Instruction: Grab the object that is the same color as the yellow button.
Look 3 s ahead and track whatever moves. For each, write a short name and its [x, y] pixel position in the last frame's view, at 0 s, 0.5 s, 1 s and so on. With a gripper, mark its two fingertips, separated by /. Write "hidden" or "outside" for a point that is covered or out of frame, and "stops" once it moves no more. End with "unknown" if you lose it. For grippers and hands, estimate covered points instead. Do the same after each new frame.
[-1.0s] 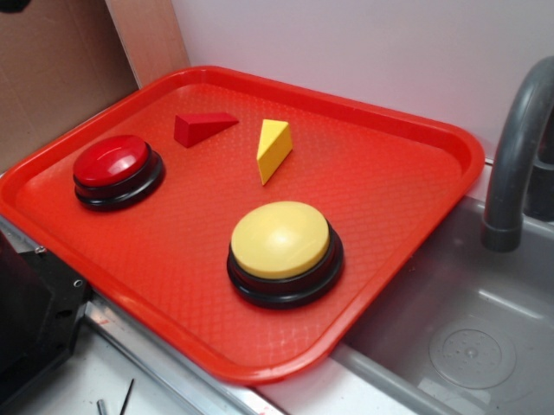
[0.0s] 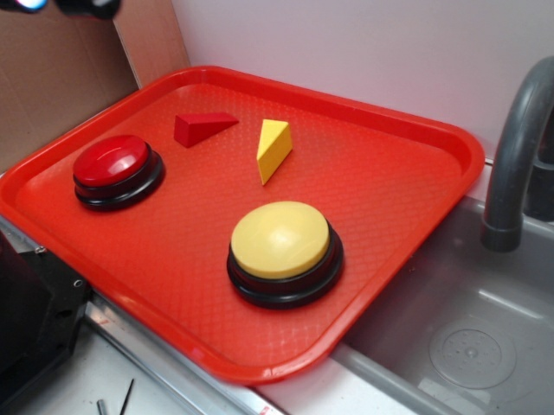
yellow wedge block: [274, 149] [274, 149] [274, 149] [274, 149] [280, 149] [260, 124] [190, 81]
robot's right gripper: [43, 13]/[102, 16] [156, 56]/[230, 42] [231, 114]/[299, 104] [248, 148]/[313, 143] [268, 155]/[309, 151] [265, 153]/[300, 150] [205, 83]/[241, 80]

